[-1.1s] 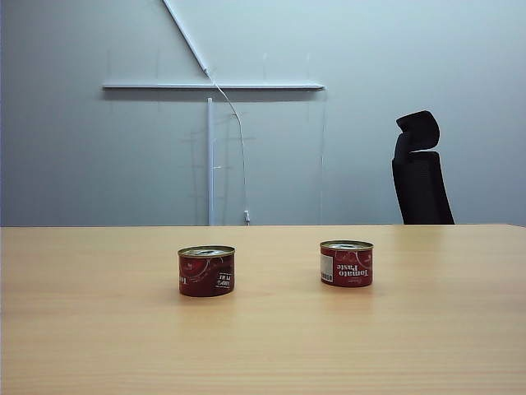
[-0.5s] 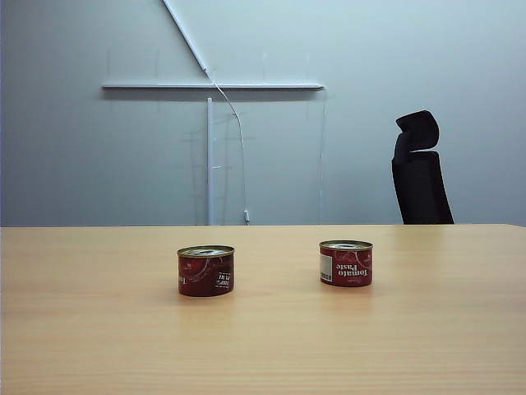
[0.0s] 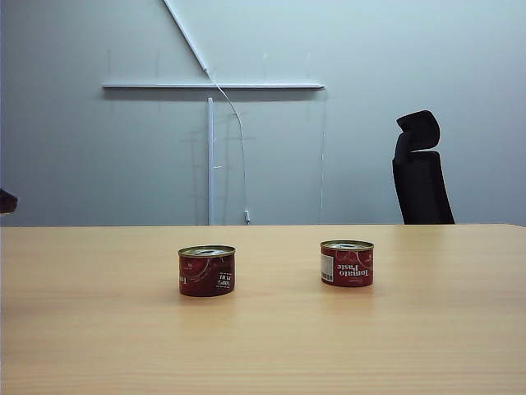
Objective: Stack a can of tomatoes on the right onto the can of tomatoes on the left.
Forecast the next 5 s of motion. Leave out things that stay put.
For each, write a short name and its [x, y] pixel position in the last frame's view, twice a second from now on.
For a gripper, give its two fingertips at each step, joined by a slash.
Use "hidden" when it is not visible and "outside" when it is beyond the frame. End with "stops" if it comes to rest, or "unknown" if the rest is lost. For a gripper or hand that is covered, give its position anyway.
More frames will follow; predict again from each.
red tomato paste can with barcode: [347, 263] [347, 263] [347, 263] [347, 263] [319, 254] [253, 230] [212, 225] [201, 235] stops
robot's left gripper: [14, 207]/[14, 207] [30, 223]/[30, 223] [37, 223]/[37, 223] [37, 223]/[37, 223] [37, 223]/[37, 223] [37, 220]/[37, 220] [37, 220]/[37, 220] [37, 220]/[37, 220] [24, 207]/[24, 207] outside outside
robot's right gripper: outside [455, 100]/[503, 121] [336, 235]/[390, 236] [330, 264]/[383, 262] [322, 269]/[365, 267] [204, 214]/[237, 217] [193, 223]/[227, 221] [181, 240]/[217, 236] [159, 186]/[221, 193] outside outside

